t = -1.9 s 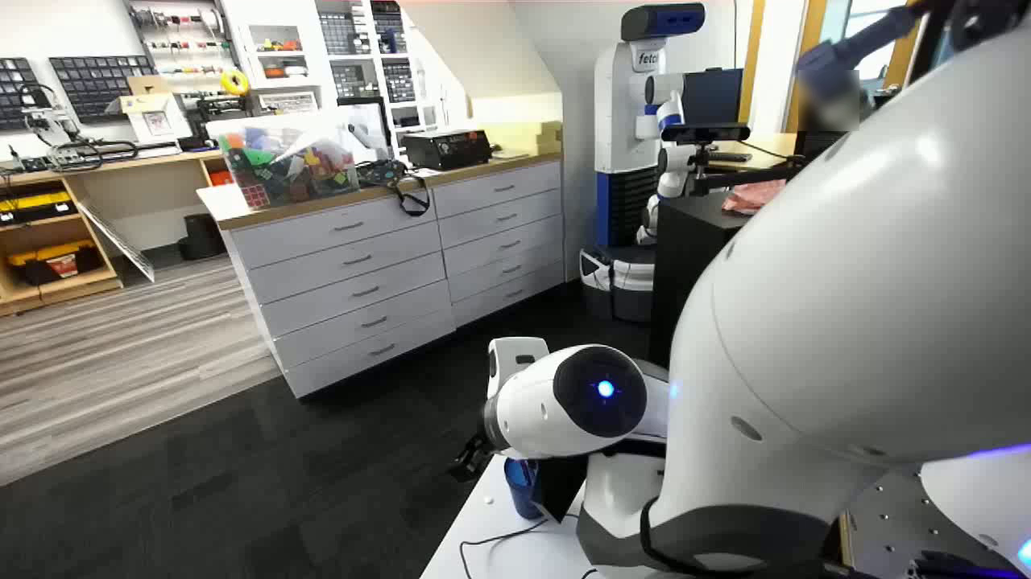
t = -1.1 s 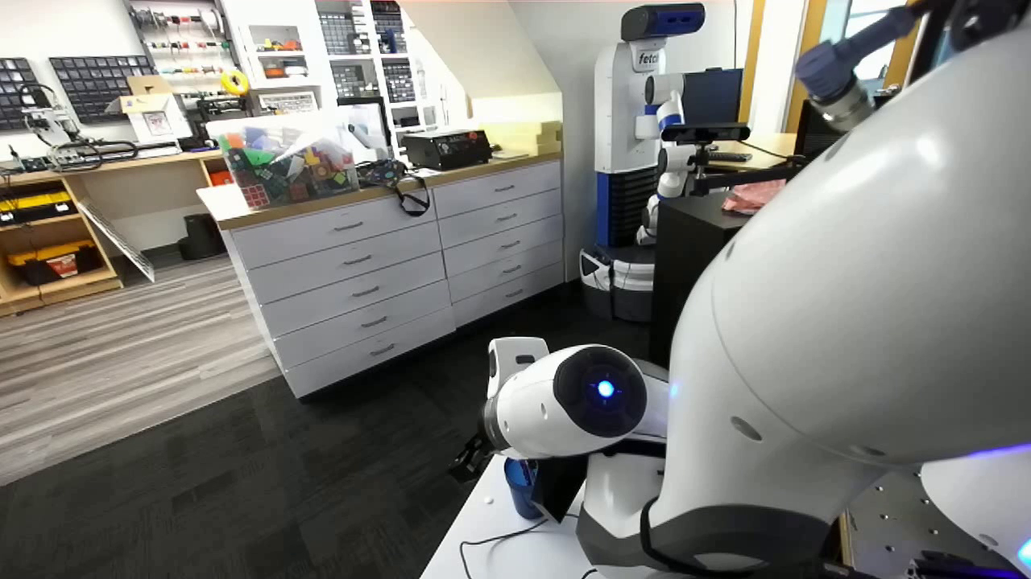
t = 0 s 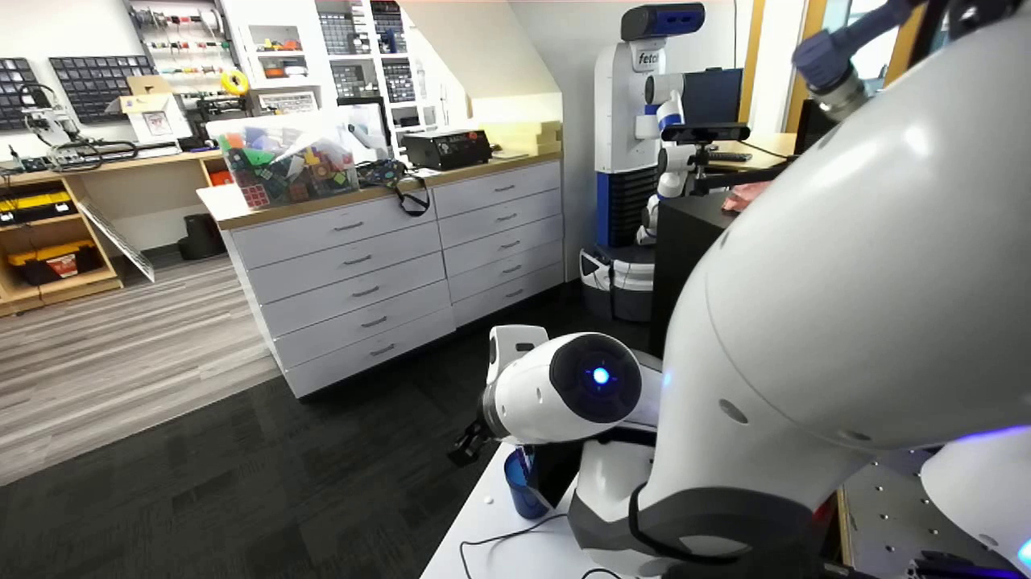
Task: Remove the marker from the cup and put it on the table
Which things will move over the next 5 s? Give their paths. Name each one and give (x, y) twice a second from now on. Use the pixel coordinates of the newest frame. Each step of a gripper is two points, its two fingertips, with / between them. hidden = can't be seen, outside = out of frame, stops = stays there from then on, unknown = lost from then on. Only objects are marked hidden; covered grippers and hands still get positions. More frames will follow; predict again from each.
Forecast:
gripper: (497, 398)/(460, 443) (508, 376)/(470, 418) (516, 365)/(477, 403) (522, 368)/(482, 405) (531, 377)/(490, 412) (537, 387)/(493, 419) (546, 411)/(498, 438) (540, 415)/(490, 439) (543, 429)/(492, 452) stops

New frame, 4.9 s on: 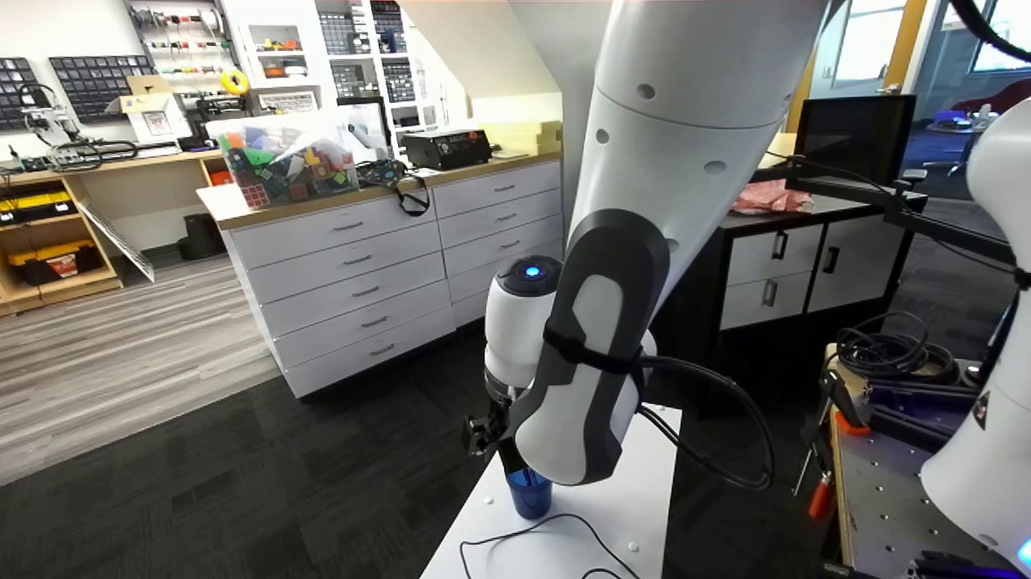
purple and white marker: (528, 471) (528, 471) (529, 469) (530, 466) (530, 460) (531, 435) (533, 410) (542, 387) (561, 393) (582, 420) (599, 439)
gripper: (537, 433)/(486, 453) (539, 433)/(489, 453) (531, 440)/(505, 450) (525, 441)/(514, 446) (523, 429)/(511, 434) (520, 412)/(508, 417) (520, 381)/(509, 386) (529, 342)/(518, 347) (552, 357)/(542, 362) (567, 387)/(557, 392) (584, 410)/(575, 415)

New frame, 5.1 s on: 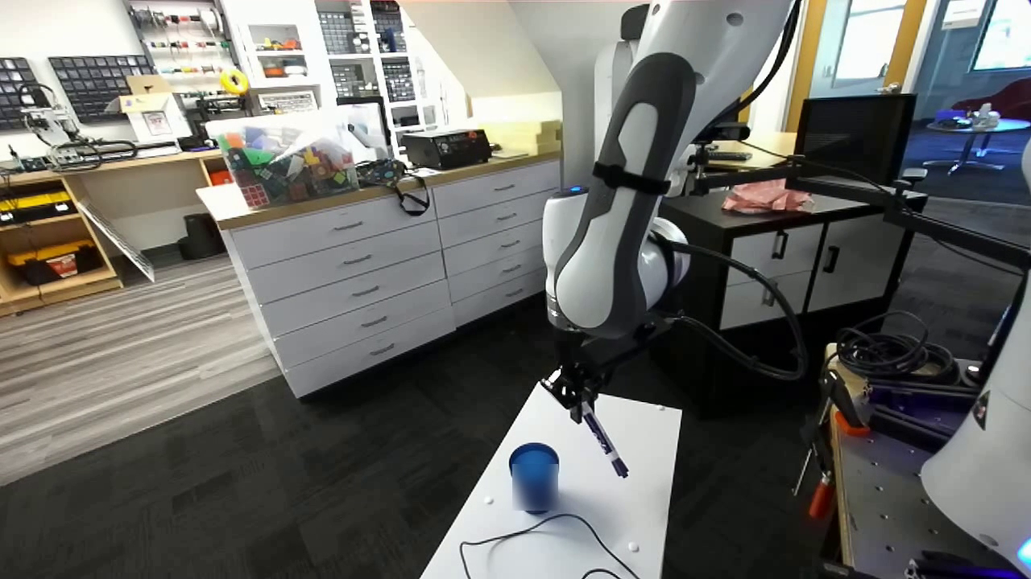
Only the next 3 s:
purple and white marker: (604, 442) (607, 454) (599, 466) stops
gripper: (587, 412)/(578, 417) (588, 425)/(580, 431) (578, 443)/(571, 449) (575, 449)/(562, 458) (579, 440)/(550, 460) (567, 420)/(533, 443) (561, 397)/(527, 421)

